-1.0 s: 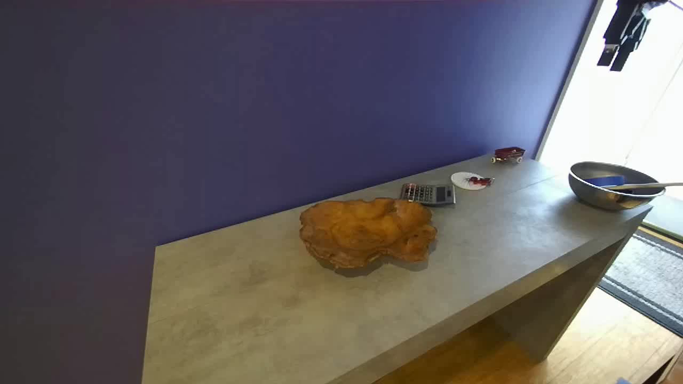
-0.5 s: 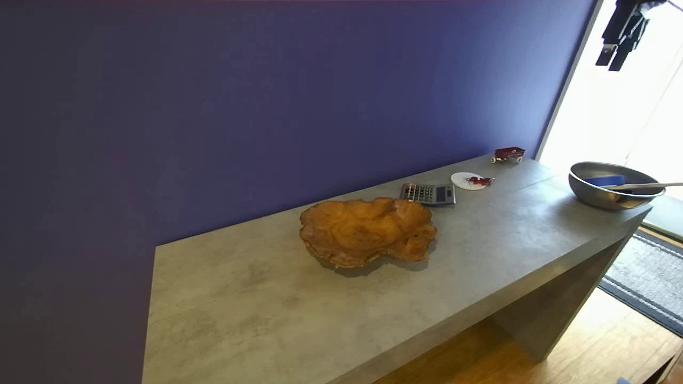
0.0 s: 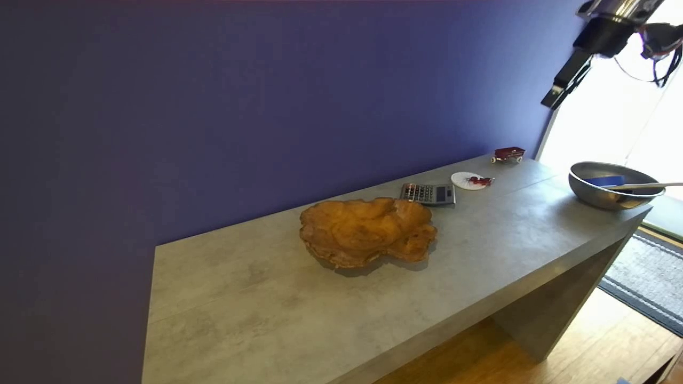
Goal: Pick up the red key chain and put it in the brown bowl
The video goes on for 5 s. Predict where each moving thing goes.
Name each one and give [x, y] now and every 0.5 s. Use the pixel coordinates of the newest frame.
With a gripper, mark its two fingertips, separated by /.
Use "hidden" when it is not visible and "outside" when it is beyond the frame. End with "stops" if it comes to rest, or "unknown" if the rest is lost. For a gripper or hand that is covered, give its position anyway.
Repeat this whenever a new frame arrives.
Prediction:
red key chain: [481, 181] [481, 181] [481, 181] [481, 181] [481, 181] [481, 181] [481, 181] [482, 181] [485, 176] [494, 145] [475, 134]
gripper: [551, 108]/[545, 105] [530, 162]/[535, 176] [499, 165]/[503, 184] [481, 161]/[492, 178] [498, 163]/[518, 176] [491, 162]/[502, 177] [489, 170]/[498, 185] [485, 178]/[490, 187] [490, 177]/[492, 181] [499, 143]/[501, 146] [478, 135]/[483, 138]

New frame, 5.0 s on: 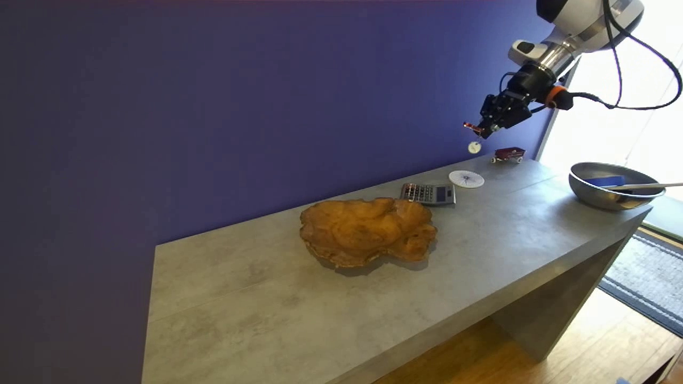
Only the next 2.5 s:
red key chain: [475, 134] [467, 149] [463, 167] [446, 196] [421, 220] [393, 214]
gripper: [478, 135]/[483, 138] [465, 151]/[474, 156] [461, 165]/[471, 171] [451, 201]/[458, 210] [422, 207]/[425, 215] [402, 192]/[407, 209]

